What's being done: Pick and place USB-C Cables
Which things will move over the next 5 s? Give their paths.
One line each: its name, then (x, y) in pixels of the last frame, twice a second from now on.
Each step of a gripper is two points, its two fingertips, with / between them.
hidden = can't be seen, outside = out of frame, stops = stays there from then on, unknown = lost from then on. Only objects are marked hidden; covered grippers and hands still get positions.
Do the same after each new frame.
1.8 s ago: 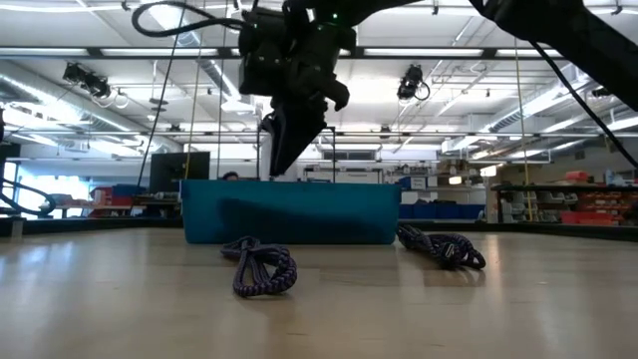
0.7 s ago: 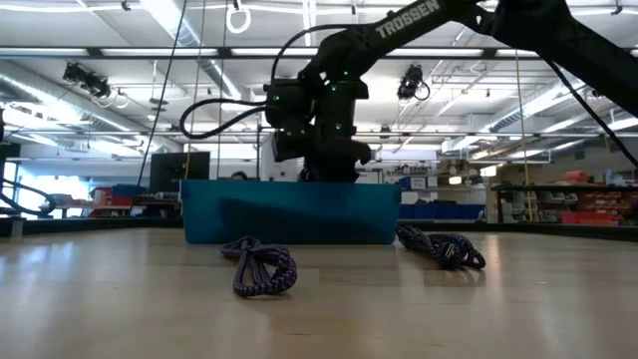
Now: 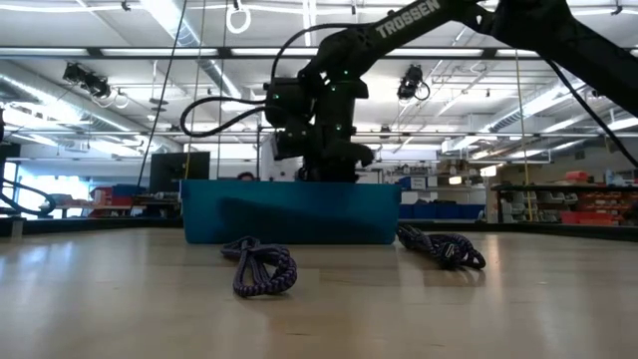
robot's right gripper: (325, 223)/(316, 225) (307, 207)/(302, 211) (318, 226)/(312, 230) (314, 227)/(313, 228) (312, 216)/(312, 216) (278, 172)/(278, 172) (298, 191)/(298, 191) (284, 184)/(284, 186) (282, 187)/(282, 193) (289, 191)/(290, 197) (318, 119)/(318, 119)

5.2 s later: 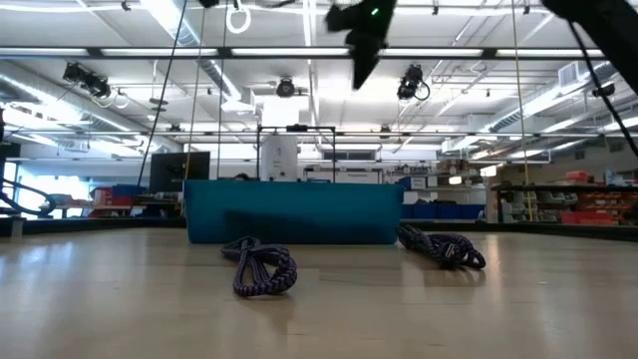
teal plastic bin: (293, 211) (293, 211) (293, 211) (293, 211) (298, 211) (305, 211) stops
robot's left gripper: (209, 8)/(216, 5) (271, 107)/(281, 102) (262, 162)/(281, 149) (250, 209)/(270, 201) (250, 225)/(268, 221) (274, 212)/(279, 209) (257, 213)/(267, 215) (276, 221)/(285, 227) (269, 230)/(281, 234) (289, 227)/(290, 228) (339, 182)/(340, 182)
robot's right gripper: (354, 90)/(356, 90) (416, 9)/(419, 9) outside outside outside outside outside outside stops

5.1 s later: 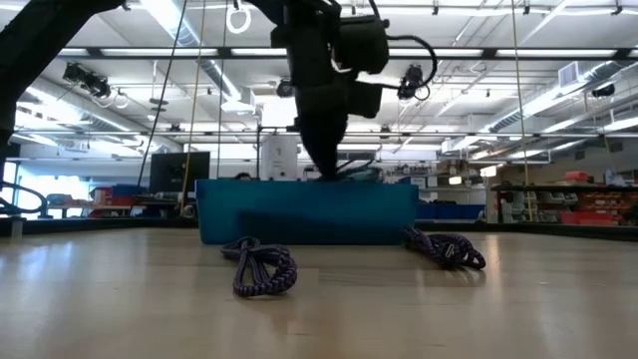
robot's left gripper: (334, 186)/(334, 185) (317, 219)/(318, 219) (327, 215)/(331, 212) (273, 160)/(284, 156) (226, 94)/(237, 87) (23, 84)/(66, 86) outside outside outside outside outside

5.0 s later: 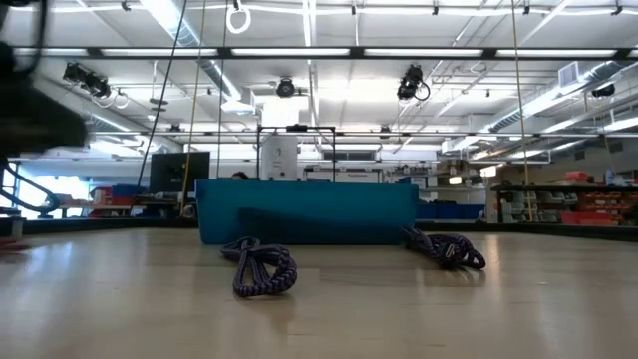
red bundled cable: (5, 246) (181, 130) (287, 60) hidden hidden hidden hidden hidden hidden hidden hidden
robot's left gripper: outside (244, 73)/(247, 72) (294, 88)/(295, 87) (291, 166)/(291, 165) (293, 223)/(292, 222) (298, 226)/(300, 221) (316, 169)/(325, 154) (294, 93)/(310, 83) (267, 50)/(299, 39) (226, 81)/(279, 79) (238, 169)/(315, 164)

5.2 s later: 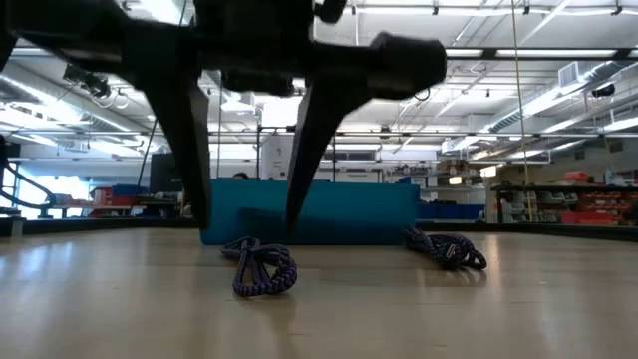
purple braided cable: (260, 266) (268, 266) (290, 206) (311, 147) (328, 99) hidden hidden hidden hidden hidden hidden
robot's left gripper: (205, 220)/(283, 223) (245, 291)/(318, 289) (275, 248)/(279, 248) (309, 57)/(310, 57) (288, 110)/(288, 109) (270, 182)/(270, 182) (273, 218)/(274, 216) (309, 178)/(321, 169) (356, 121)/(386, 103) (410, 116)/(452, 92) (457, 225)/(503, 202)
robot's right gripper: outside outside outside outside outside outside outside outside outside stops

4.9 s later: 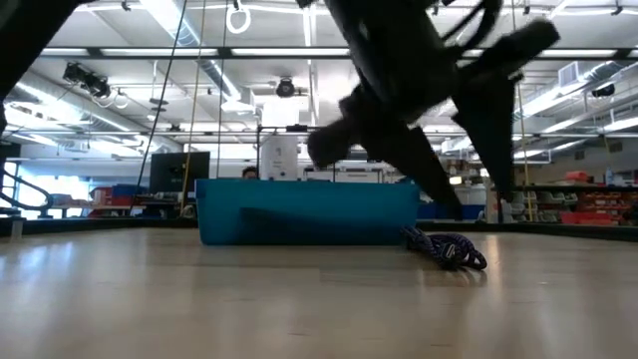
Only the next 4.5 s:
purple braided cable: (445, 249) (439, 250) (439, 250) (440, 250) (448, 250) (405, 175) (336, 51) (317, 97) (274, 163) (309, 182)
robot's left gripper: (455, 216)/(501, 192) (485, 206)/(525, 184) (409, 180)/(447, 169) (408, 229)/(448, 221) (428, 267)/(464, 260) (472, 122)/(477, 120) (306, 58)/(308, 57) (292, 101)/(292, 101) (245, 155)/(245, 154) (280, 187)/(280, 186)

